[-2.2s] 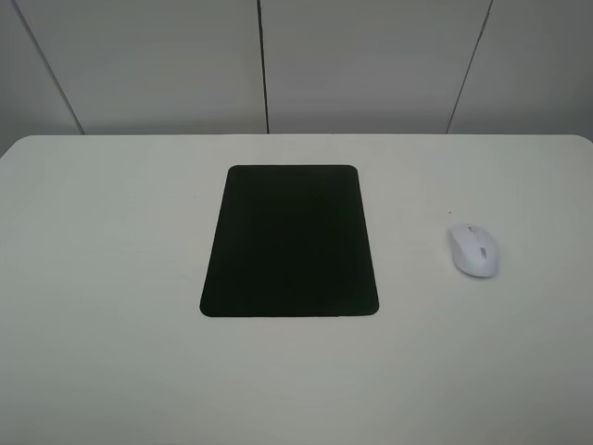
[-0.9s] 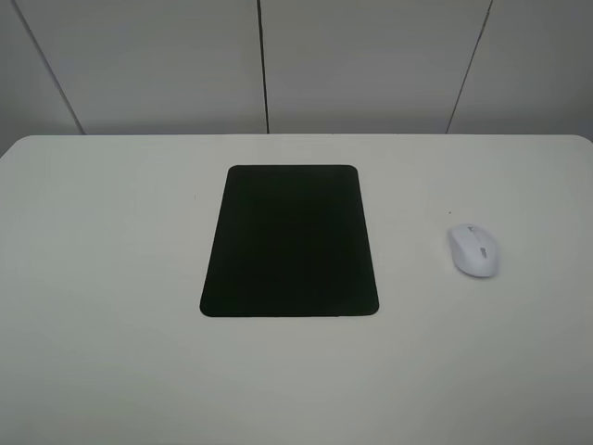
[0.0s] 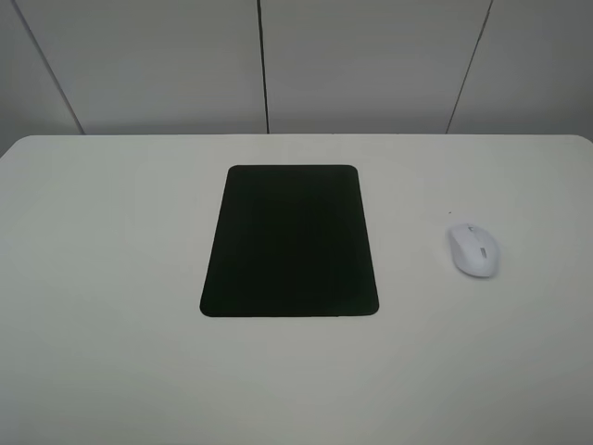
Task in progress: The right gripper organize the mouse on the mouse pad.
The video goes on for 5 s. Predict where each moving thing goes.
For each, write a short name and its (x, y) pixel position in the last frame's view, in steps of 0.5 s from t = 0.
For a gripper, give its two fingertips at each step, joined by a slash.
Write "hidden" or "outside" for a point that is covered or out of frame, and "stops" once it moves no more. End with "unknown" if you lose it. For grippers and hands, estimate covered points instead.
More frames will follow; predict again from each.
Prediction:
white computer mouse: (473, 250) (473, 250) (473, 250) (473, 250) (473, 250) (473, 250) (473, 250) (474, 250) (480, 250) (480, 250) (473, 230)
right gripper: outside outside (536, 208)/(591, 207) (506, 214)/(566, 213) (457, 225)/(521, 222) (448, 242)/(508, 239) (446, 253)/(503, 250) (445, 255)/(502, 252) (454, 253)/(500, 248) (454, 252)/(500, 247) (447, 232)/(494, 227)

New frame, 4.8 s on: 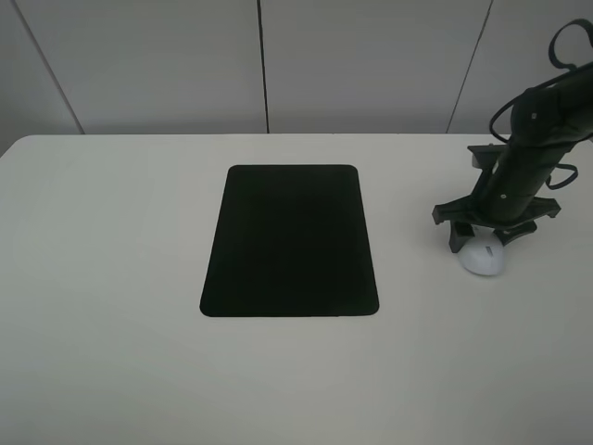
white computer mouse: (480, 249) (466, 208) (381, 180) (313, 194) (298, 200) (295, 208) stops
right gripper: (454, 252)/(500, 247) (439, 210)/(487, 206) (358, 182)/(402, 179) (291, 197)/(334, 194) (278, 204)/(319, 202) (275, 211)/(315, 210) (274, 214)/(313, 213) (273, 215)/(314, 214) (281, 198)/(327, 196) (296, 171)/(347, 167) (311, 144)/(367, 139)

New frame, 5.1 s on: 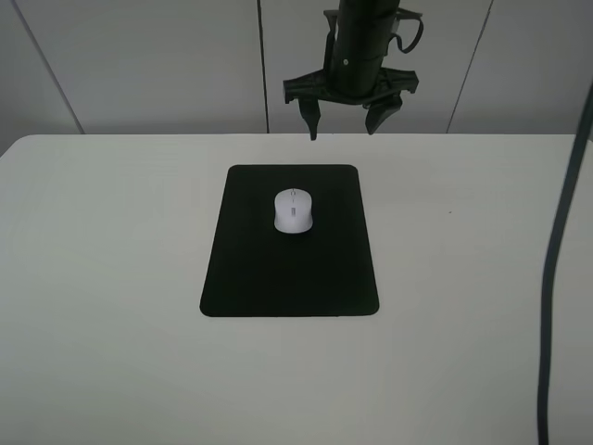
right gripper: (313, 140)/(370, 134) (404, 156)/(467, 157) (512, 162)/(589, 172) outside outside outside outside outside outside outside outside

